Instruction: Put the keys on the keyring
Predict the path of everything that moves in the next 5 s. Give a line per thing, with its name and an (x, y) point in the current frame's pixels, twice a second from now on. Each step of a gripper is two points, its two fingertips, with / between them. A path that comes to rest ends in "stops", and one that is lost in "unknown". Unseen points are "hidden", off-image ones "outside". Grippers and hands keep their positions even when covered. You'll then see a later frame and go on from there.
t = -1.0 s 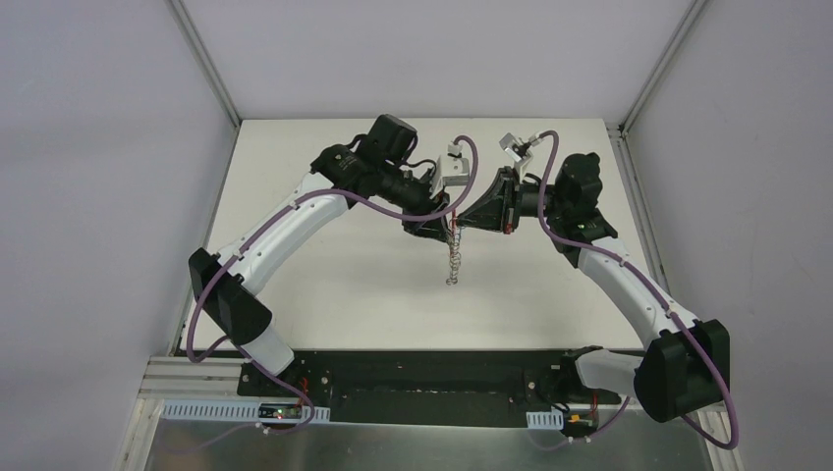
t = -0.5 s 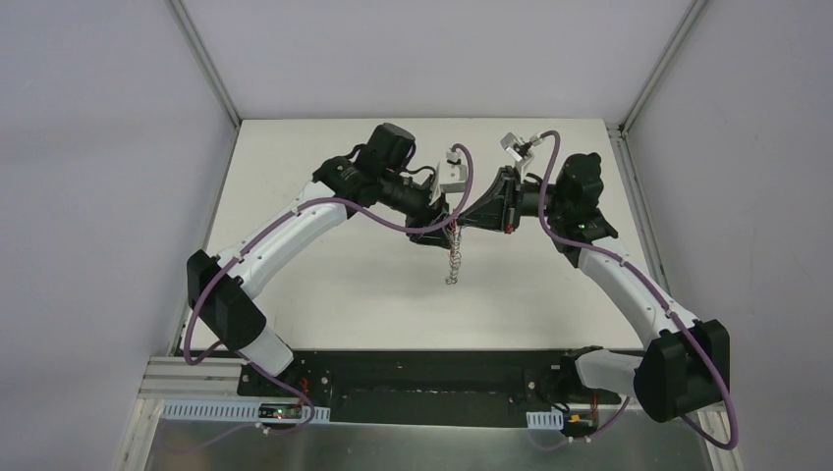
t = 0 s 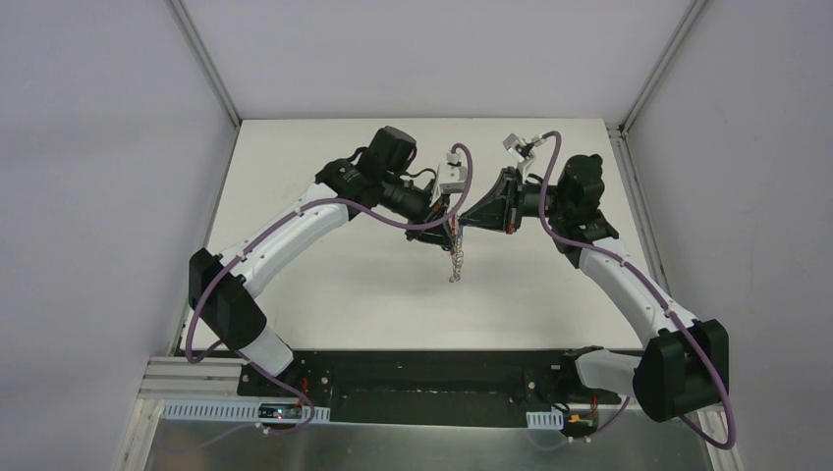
metal keyring with red handle: (456, 246) (456, 246) (456, 247) (458, 248) (458, 248) (458, 247) (457, 248) (458, 251) (460, 233) (482, 238) (468, 240)
key with black tag: (446, 245) (446, 244) (444, 242) (443, 241) (442, 241) (444, 244) (445, 240) (445, 233) (456, 225) (454, 239) (436, 246)
robot's left gripper: (456, 242)/(456, 244) (457, 238)/(457, 240) (450, 233)/(450, 235) (450, 233)/(450, 235) (451, 235)/(451, 237) (452, 240)/(452, 242) (453, 233)/(453, 235) (453, 227)/(453, 228) (474, 207)/(474, 209) (468, 229)/(470, 230) (436, 236)/(438, 237)
robot's right gripper: (459, 218)/(459, 218) (460, 218)/(460, 218) (460, 222)/(460, 221) (460, 222)/(460, 222) (460, 221)/(460, 221) (460, 221)/(460, 221) (460, 222)/(460, 222) (461, 225)/(461, 225) (482, 224)/(487, 216) (493, 235)/(500, 225) (496, 241)/(504, 229)

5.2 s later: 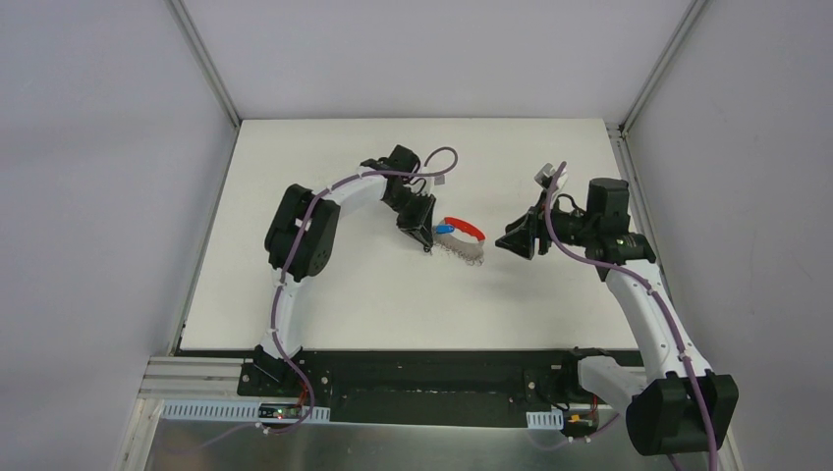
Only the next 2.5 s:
robot's left gripper: (431, 243)/(433, 244) (403, 250)/(416, 256) (356, 197)/(386, 217) (296, 190)/(338, 208) (283, 204)/(327, 218) (284, 202)/(328, 214)
robot's right gripper: (497, 241)/(505, 229) (499, 242)/(511, 229) (505, 225)/(530, 212) (510, 202)/(538, 195) (522, 192)/(555, 186) (520, 198)/(552, 192)

